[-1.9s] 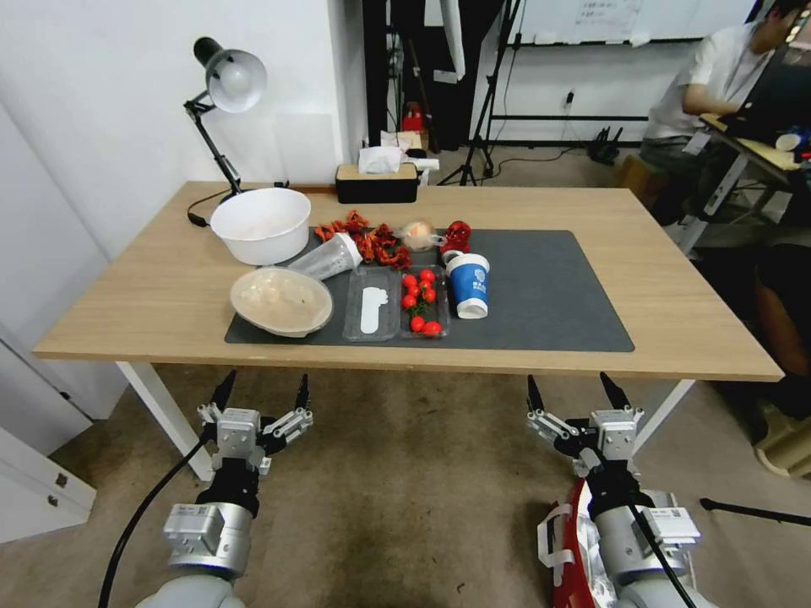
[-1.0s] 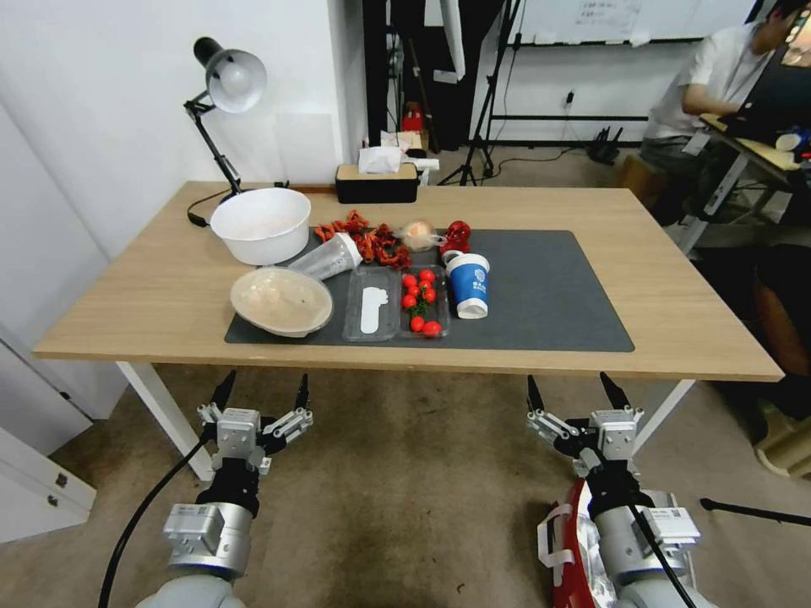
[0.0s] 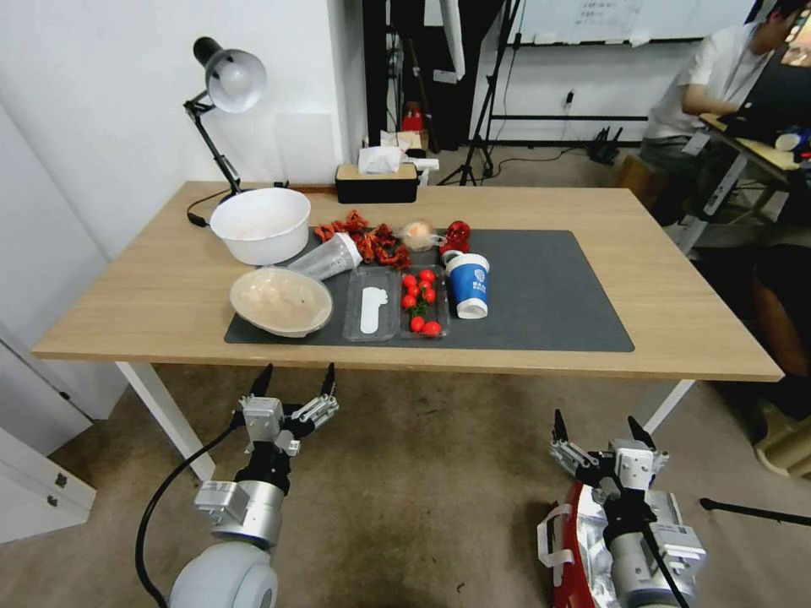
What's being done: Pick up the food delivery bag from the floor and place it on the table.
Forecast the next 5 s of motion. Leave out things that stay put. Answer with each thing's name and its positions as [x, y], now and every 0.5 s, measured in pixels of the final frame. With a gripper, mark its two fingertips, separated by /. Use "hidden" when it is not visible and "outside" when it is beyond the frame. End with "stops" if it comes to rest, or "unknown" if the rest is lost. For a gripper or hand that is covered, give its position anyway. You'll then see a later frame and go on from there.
red and white food delivery bag: [621, 567] [622, 567] [623, 567] [623, 566] [630, 563] [635, 561] [640, 558] [644, 556] [649, 554] [654, 551] [659, 547]

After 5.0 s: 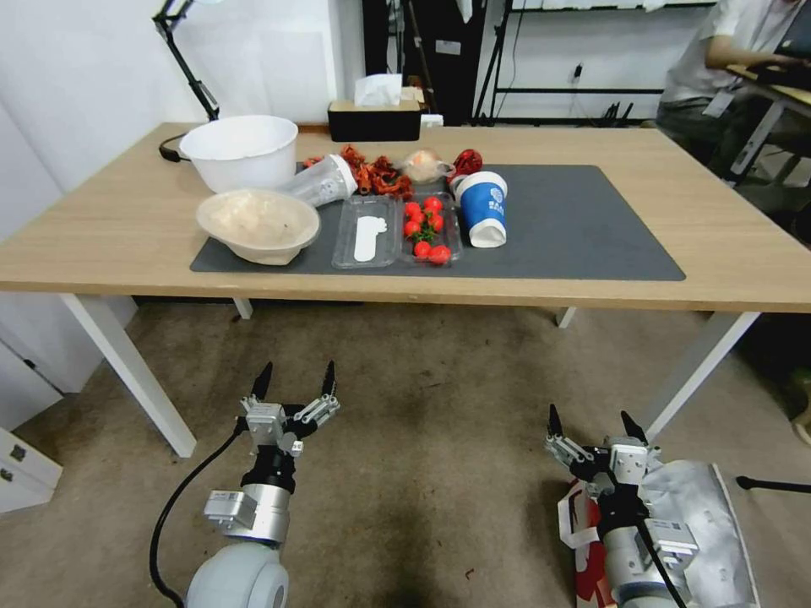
red and white food delivery bag: [659, 547] [664, 545] [668, 542] [673, 539] [677, 536] [683, 532] [688, 528] [694, 524] [699, 521] [706, 516] [706, 516]

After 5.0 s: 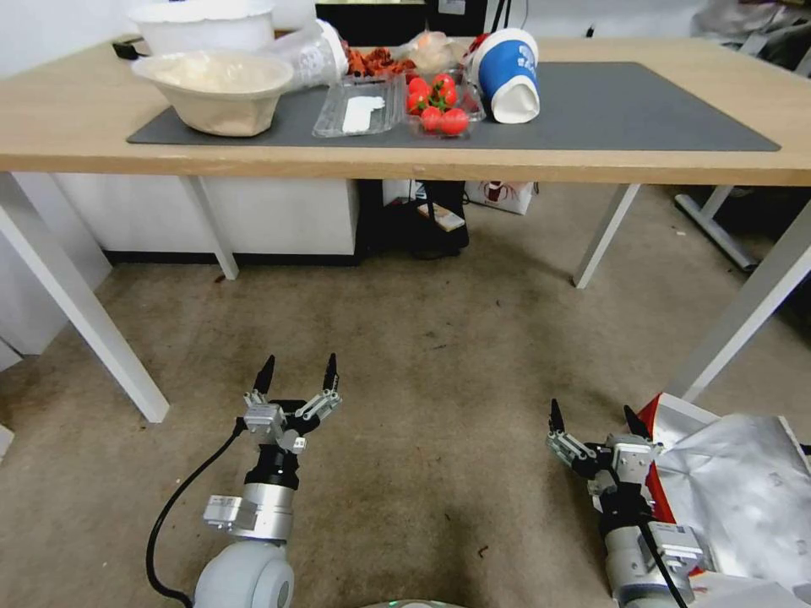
red and white food delivery bag: [706, 516] [706, 516] [706, 516] [706, 516] [706, 516] [706, 516] [705, 516] [669, 508] [609, 495] [550, 483] [527, 492]
robot's left gripper: [276, 356]/[334, 355] [280, 349]/[340, 349] [280, 346]/[342, 348] [274, 345]/[336, 347] [283, 348]/[345, 350] [290, 351]/[351, 352] [288, 350]/[349, 352] [283, 349]/[344, 350] [274, 347]/[336, 348] [270, 344]/[334, 345] [265, 341]/[329, 343]
robot's right gripper: [625, 408]/[555, 401] [669, 404]/[591, 396] outside/[724, 414] outside outside/[794, 521] outside/[785, 533] outside/[805, 543] [800, 535]/[800, 535] [697, 457]/[697, 457] [620, 410]/[620, 410] [586, 370]/[586, 371]

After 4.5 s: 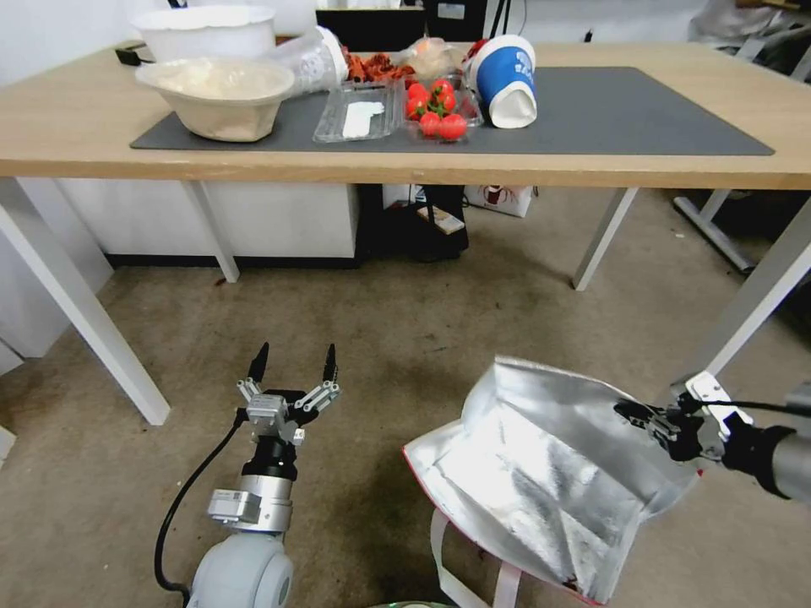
red and white food delivery bag: [550, 483] [527, 492] [503, 502] [495, 508] [509, 508] [523, 508] stops
robot's left gripper: [270, 344]/[334, 345] [265, 341]/[329, 343] [260, 338]/[326, 338] [258, 337]/[324, 336] [249, 352]/[316, 349] [248, 353]/[315, 351] [251, 356]/[317, 355] [252, 356]/[319, 356] stops
robot's right gripper: [620, 410]/[620, 410] [586, 370]/[586, 371] [549, 376]/[549, 376] [549, 389]/[549, 389] [550, 395]/[550, 395] [550, 393]/[550, 393] [547, 402]/[547, 403] stops

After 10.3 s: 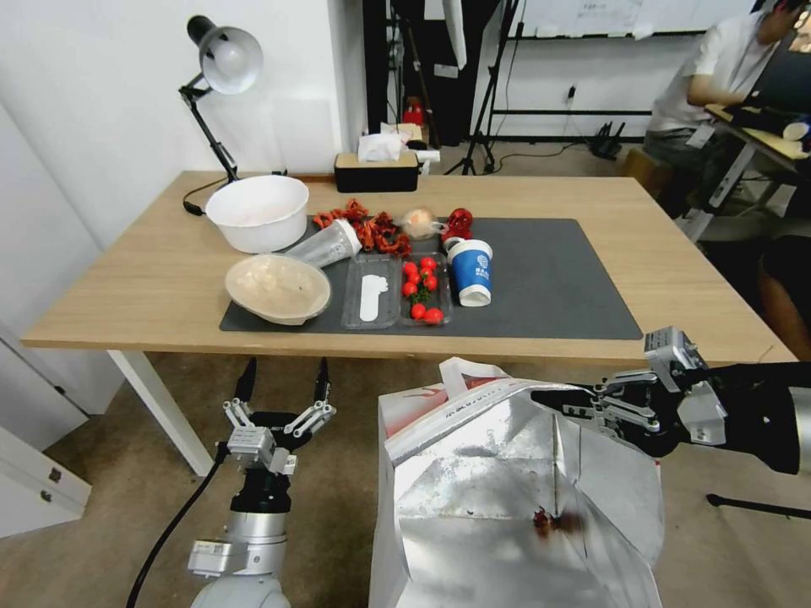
red and white food delivery bag: [518, 509] [518, 508] [518, 507] [518, 507] [523, 486] [589, 339] [657, 198] [652, 216] [636, 241] [649, 256] [655, 260]
robot's left gripper: [258, 358]/[325, 359] [260, 359]/[327, 360] [260, 360]/[327, 360] [259, 356]/[328, 359] [255, 356]/[324, 358] [256, 359]/[325, 362] [265, 361]/[334, 364] [272, 361]/[340, 365] [272, 360]/[340, 364] [284, 359]/[352, 362] [289, 361]/[356, 364]
robot's right gripper: [538, 397]/[538, 398] [538, 397]/[538, 397] [538, 396]/[538, 396] [537, 395]/[537, 396] [542, 377]/[542, 377] [625, 256]/[625, 257] outside [802, 106]/[801, 106] [739, 153]/[739, 153] [728, 238]/[718, 232] [772, 242]/[727, 227]

